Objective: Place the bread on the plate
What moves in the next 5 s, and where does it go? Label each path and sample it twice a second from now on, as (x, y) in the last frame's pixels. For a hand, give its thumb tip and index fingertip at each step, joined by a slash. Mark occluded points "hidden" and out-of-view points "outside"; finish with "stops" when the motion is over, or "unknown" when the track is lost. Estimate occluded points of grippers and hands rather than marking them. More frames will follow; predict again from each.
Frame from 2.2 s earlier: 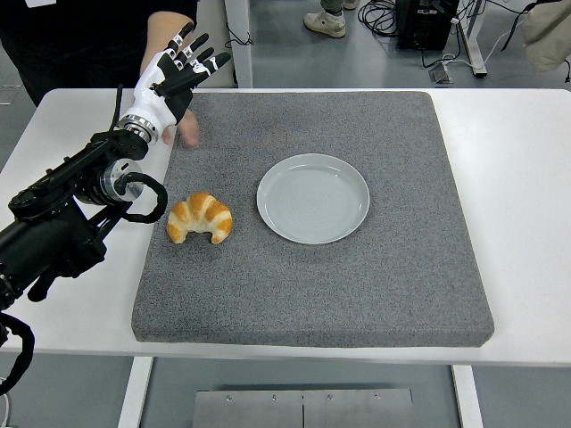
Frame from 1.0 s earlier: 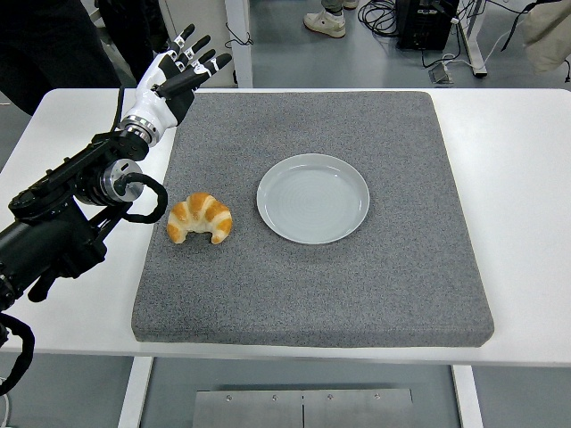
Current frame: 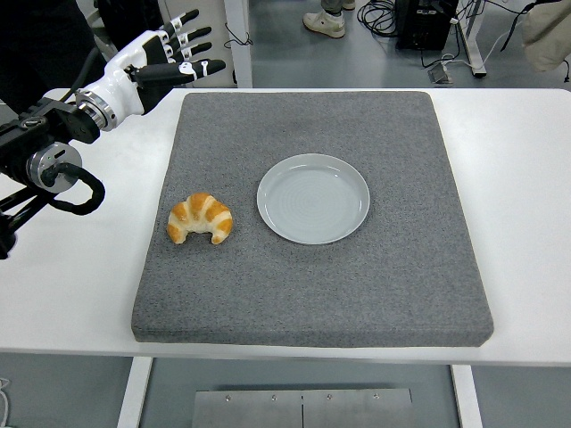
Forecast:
croissant: (200, 216) (200, 216) (200, 216) (200, 216) (200, 216) (200, 216) (200, 216) (200, 216) (198, 212) (190, 192) (170, 124)
black and white robot hand: (224, 64)/(211, 45) (204, 155)/(210, 94) (188, 218)/(216, 139) (188, 232)/(216, 155) (196, 238)/(222, 163) (205, 238)/(228, 170) (211, 235)/(231, 178) (211, 235)/(233, 189) (209, 226)/(227, 195) (200, 202)/(216, 178) (183, 137)/(199, 110)

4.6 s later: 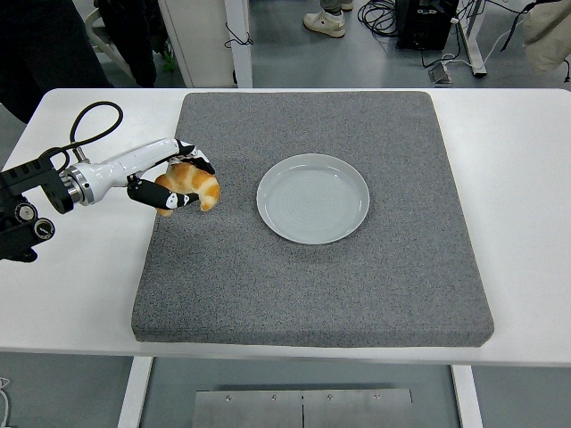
croissant: (187, 186) (166, 110) (195, 68) (271, 80) (316, 131) (320, 179) (312, 192) (309, 194) (307, 193) (306, 191) (306, 187)
black and white robot hand: (198, 197)/(214, 173) (179, 122)/(196, 96) (209, 81)/(226, 53) (284, 94)/(303, 68) (327, 145)/(347, 123) (330, 192)/(350, 172) (323, 204)/(341, 185) (320, 206)/(337, 187) (318, 205)/(337, 181) (317, 204)/(338, 167) (313, 213)/(338, 139)

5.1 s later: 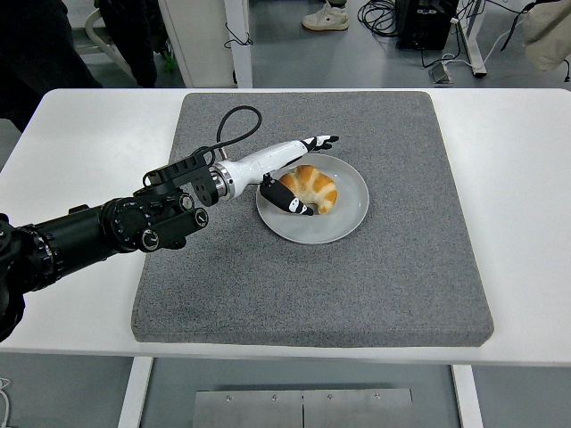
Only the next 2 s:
black and white robot hand: (312, 213)/(338, 138) (322, 165)/(334, 86) (295, 78)/(274, 37) (263, 43)/(239, 18) (215, 33)/(199, 26)

